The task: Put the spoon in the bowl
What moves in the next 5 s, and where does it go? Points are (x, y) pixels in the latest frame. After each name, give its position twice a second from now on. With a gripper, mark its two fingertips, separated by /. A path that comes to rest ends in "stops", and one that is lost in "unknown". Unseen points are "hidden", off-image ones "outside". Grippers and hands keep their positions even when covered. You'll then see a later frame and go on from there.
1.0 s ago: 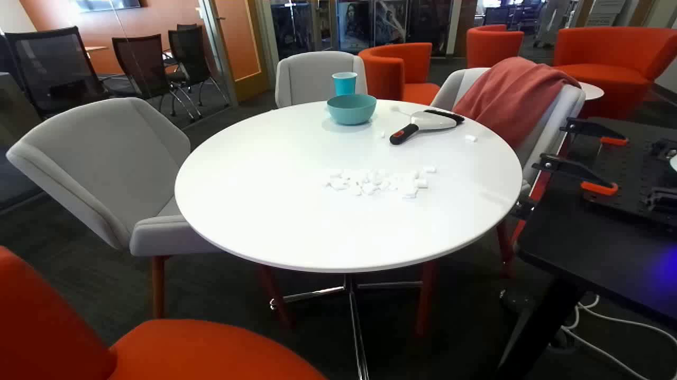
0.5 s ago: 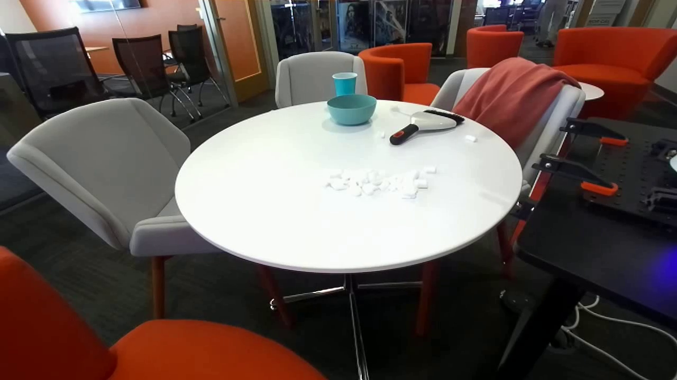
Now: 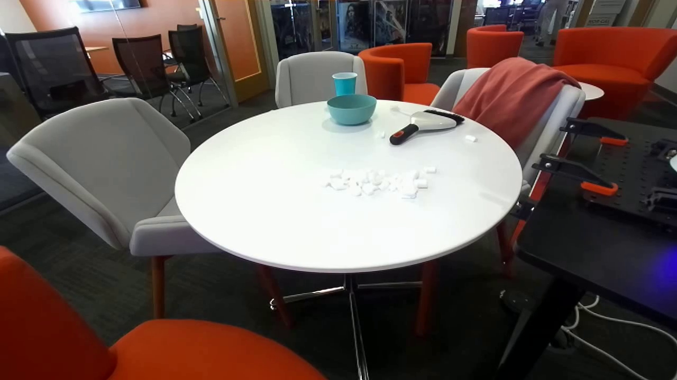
white plastic spoon: (404, 112) (404, 112) (404, 112) (404, 112) (404, 112) (404, 112) (404, 112) (404, 112) (404, 112) (404, 112) (394, 98)
gripper: outside outside (438, 17)/(416, 21) (435, 21)/(413, 25) (427, 58)/(406, 62) (420, 83)/(401, 88) (417, 95)/(399, 101) (415, 103)/(397, 110) (408, 109)/(399, 112) (403, 110)/(402, 111) (400, 98)/(399, 98)

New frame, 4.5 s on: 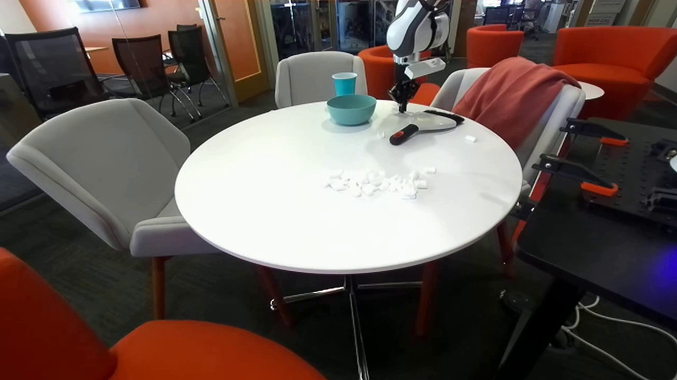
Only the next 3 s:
white plastic spoon: (404, 112) (394, 97) (383, 82) (373, 71) (366, 78) (359, 85) (354, 90)
gripper: (403, 110)/(402, 110) (400, 96)/(399, 96) (394, 71)/(394, 71) (368, 72)/(368, 72) (357, 87)/(356, 87) (359, 89)/(351, 92) unknown

